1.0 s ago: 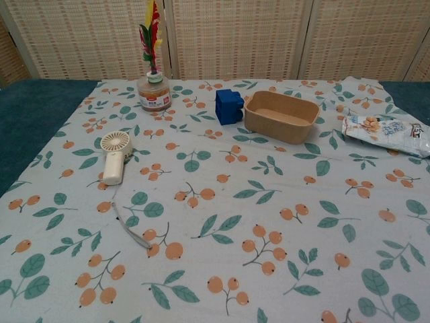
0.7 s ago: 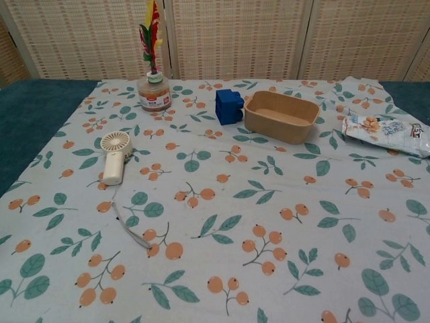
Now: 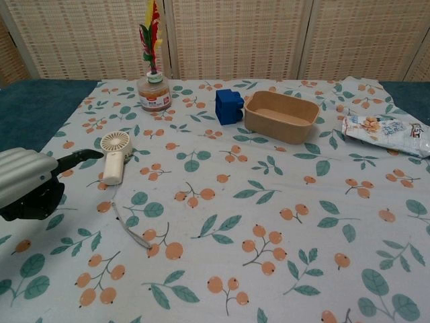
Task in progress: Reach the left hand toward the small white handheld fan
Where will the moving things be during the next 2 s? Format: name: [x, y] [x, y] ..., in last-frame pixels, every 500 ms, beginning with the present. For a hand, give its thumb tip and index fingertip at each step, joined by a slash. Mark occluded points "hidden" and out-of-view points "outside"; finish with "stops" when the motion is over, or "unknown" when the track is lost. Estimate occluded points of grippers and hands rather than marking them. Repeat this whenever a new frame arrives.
left robot hand: [61, 186]/[102, 155] [79, 176]/[114, 150] [81, 176]/[114, 152] [78, 179]/[113, 153] [77, 180]/[113, 155]

